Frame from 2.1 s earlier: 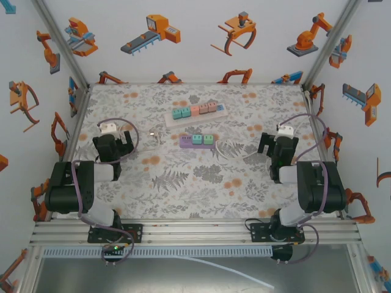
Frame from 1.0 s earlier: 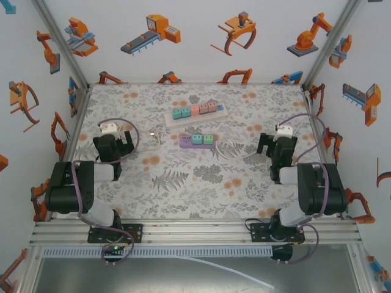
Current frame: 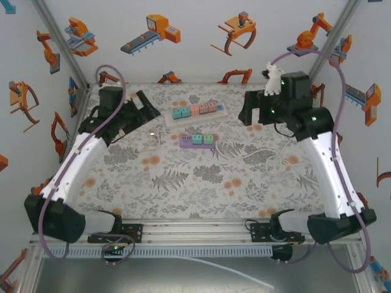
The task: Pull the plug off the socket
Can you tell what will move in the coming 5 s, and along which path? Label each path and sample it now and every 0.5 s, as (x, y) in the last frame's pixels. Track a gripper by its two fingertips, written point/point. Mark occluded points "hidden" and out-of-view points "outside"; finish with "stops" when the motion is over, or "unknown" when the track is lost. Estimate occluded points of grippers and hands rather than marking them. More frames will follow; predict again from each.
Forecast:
green plug adapter: (208, 139) (208, 139) (208, 139) (208, 139) (208, 139) (208, 140) (208, 140) (208, 141) (209, 137) (210, 134) (212, 119)
robot's left gripper: (134, 114)/(152, 103) (166, 123)/(184, 114) (168, 130)/(183, 124) (172, 134)/(182, 130) (174, 135)/(183, 132) (176, 136)/(184, 133) (177, 136)/(184, 134) (176, 136)/(182, 134) (176, 136)/(181, 134) (174, 137)/(181, 134) (167, 136)/(178, 132)
robot's right gripper: (242, 104)/(263, 101) (216, 128)/(225, 111) (204, 138)/(207, 121) (203, 134)/(206, 122) (203, 140)/(205, 131) (202, 140)/(204, 133) (202, 139)/(203, 134) (202, 140)/(203, 135) (202, 136)/(203, 130) (202, 134)/(203, 128) (209, 115)/(213, 110)

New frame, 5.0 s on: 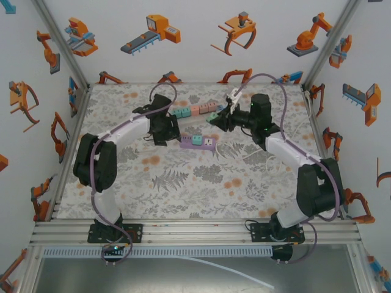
green plug adapter: (213, 118) (229, 116) (239, 117) (237, 123) (237, 125) (238, 125) (238, 125) (238, 125) hidden hidden hidden
robot's left gripper: (166, 135)/(178, 131) (169, 123)/(186, 121) (173, 122)/(188, 124) (172, 123)/(187, 125) (169, 125)/(185, 126) (163, 128)/(181, 127) (159, 131)/(177, 126) (163, 130)/(179, 123) (166, 131)/(178, 126) (172, 136)/(180, 131) (173, 136)/(180, 132)
robot's right gripper: (210, 114)/(214, 109) (243, 96)/(246, 97) (244, 106)/(247, 110) (242, 115)/(245, 119) (242, 116)/(246, 122) (248, 107)/(254, 113) (223, 111)/(233, 107) (202, 138)/(208, 126) (192, 138)/(195, 126) (192, 139)/(194, 131) (191, 138)/(193, 132)

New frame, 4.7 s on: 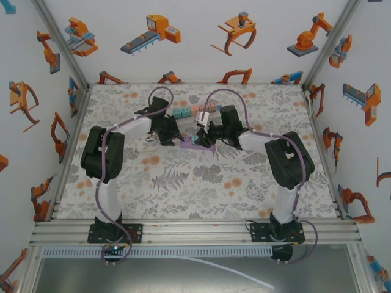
teal plug adapter: (197, 140) (197, 140) (197, 140) (197, 138) (199, 130) (211, 113) (234, 106) (247, 116) (245, 125) (242, 133) (242, 137)
robot's left gripper: (172, 136)/(180, 132) (173, 136)/(180, 132) (173, 137)/(180, 133) (173, 137)/(179, 133) (169, 139)/(180, 134) (168, 121)/(185, 114) (178, 110)/(193, 108) (171, 106)/(186, 108) (169, 112)/(185, 114) (170, 112)/(186, 115) (158, 115)/(177, 113)
robot's right gripper: (191, 137)/(193, 130) (191, 138)/(192, 132) (191, 139)/(192, 133) (192, 134)/(194, 129) (194, 131)/(196, 125) (206, 104)/(210, 99) (250, 93)/(254, 95) (258, 111)/(260, 115) (252, 127)/(254, 132) (250, 126)/(253, 133) (257, 122)/(262, 132)

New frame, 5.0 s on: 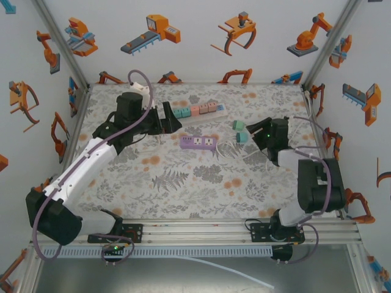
white power strip: (196, 115) (196, 115) (196, 115) (196, 116) (194, 117) (189, 128) (186, 134) stops
dusty pink plug adapter: (213, 107) (213, 107) (213, 107) (212, 108) (210, 110) (206, 122) (203, 128) stops
dusty pink plug adapter: (203, 109) (203, 109) (203, 109) (203, 109) (201, 111) (196, 122) (194, 129) stops
robot's left gripper: (158, 115)/(177, 113) (144, 120)/(160, 108) (146, 115)/(160, 101) (154, 115)/(163, 107) (158, 122)/(164, 116) (152, 133)/(158, 128) (145, 140)/(154, 133) (138, 131)/(150, 123) (138, 130)/(150, 123) (142, 132)/(152, 126) (145, 134)/(153, 129)
robot's right gripper: (257, 123)/(261, 132) (238, 92)/(251, 89) (219, 62)/(232, 61) (225, 96)/(232, 101) (224, 104)/(229, 107) (219, 116)/(224, 119) (217, 114)/(225, 117) (206, 105)/(215, 94) (199, 125)/(200, 111) (198, 130)/(198, 119) (196, 130)/(196, 123)

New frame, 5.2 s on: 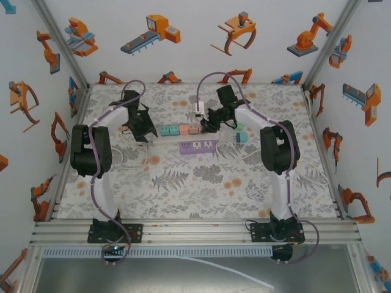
dusty pink plug adapter: (203, 129) (203, 128) (203, 128) (203, 127) (203, 126) (203, 125) (200, 114) (212, 100) (251, 100) (259, 115) (254, 129)
robot's left gripper: (145, 134)/(153, 129) (146, 134)/(153, 129) (145, 134)/(153, 129) (145, 134)/(153, 129) (145, 134)/(153, 129) (144, 135)/(153, 129) (139, 128)/(154, 119) (156, 108)/(169, 103) (161, 105)/(173, 105) stops
robot's right gripper: (196, 129)/(196, 123) (195, 127)/(196, 122) (196, 127)/(196, 121) (196, 126)/(196, 120) (195, 126)/(195, 120) (195, 122)/(195, 116) (194, 110)/(197, 104) (213, 85)/(217, 83) (265, 91)/(267, 95) (269, 107)/(271, 112) (263, 120)/(265, 125)

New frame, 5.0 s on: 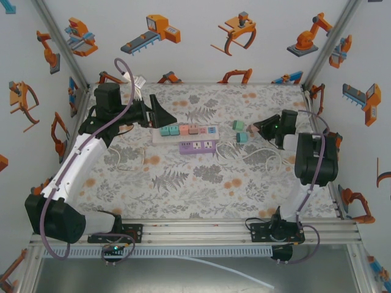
dusty pink plug adapter: (194, 129) (194, 129) (194, 129) (194, 129) (194, 129) (194, 129) (194, 129) (194, 129) (193, 128) (192, 124) (192, 119)
robot's left gripper: (161, 107)/(173, 108) (160, 107)/(173, 107) (151, 109)/(167, 107) (126, 119)/(143, 108) (130, 133)/(146, 121) (136, 136)/(149, 126) (142, 136)/(152, 129) (145, 135)/(154, 130) stops
robot's right gripper: (263, 120)/(265, 124) (262, 121)/(266, 129) (271, 107)/(278, 114) (223, 103)/(235, 95) (198, 118)/(201, 104) (189, 126)/(189, 114) (185, 130)/(185, 122) (186, 129)/(186, 123) (186, 129)/(186, 123) (185, 126)/(185, 120) (184, 122)/(185, 116)

